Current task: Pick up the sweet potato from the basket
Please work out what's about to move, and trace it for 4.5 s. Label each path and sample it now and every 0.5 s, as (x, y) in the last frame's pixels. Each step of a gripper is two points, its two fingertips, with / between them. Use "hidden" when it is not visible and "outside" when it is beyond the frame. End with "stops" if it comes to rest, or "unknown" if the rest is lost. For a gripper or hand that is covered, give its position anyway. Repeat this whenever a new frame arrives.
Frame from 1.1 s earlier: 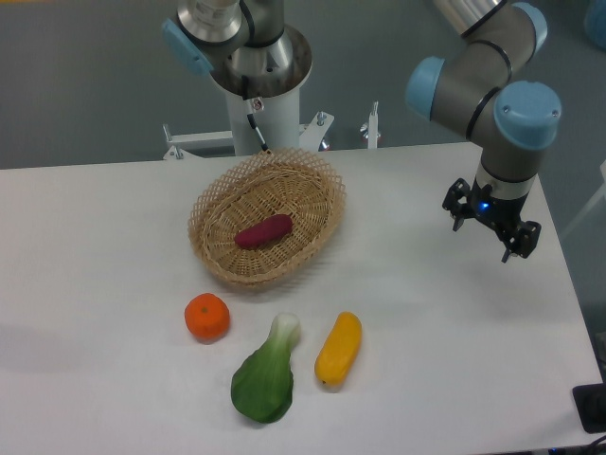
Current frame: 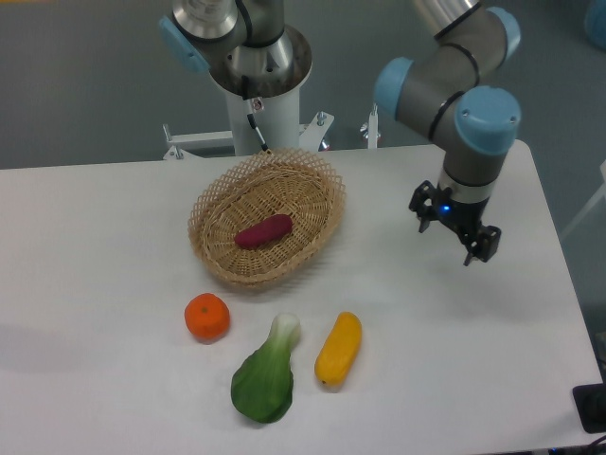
purple sweet potato: (263, 231) (263, 231) (263, 231) (263, 231) (261, 232) (268, 233) (318, 228) (398, 219) (451, 215) (492, 211)
gripper: (470, 259)/(428, 228) (412, 251)/(373, 220) (329, 249)/(294, 218) (282, 231)/(251, 199) (269, 238)/(248, 218) (267, 233)/(264, 231) (323, 226)/(320, 225) (411, 216)/(408, 215) (474, 208)/(470, 206) (505, 216)/(499, 213)

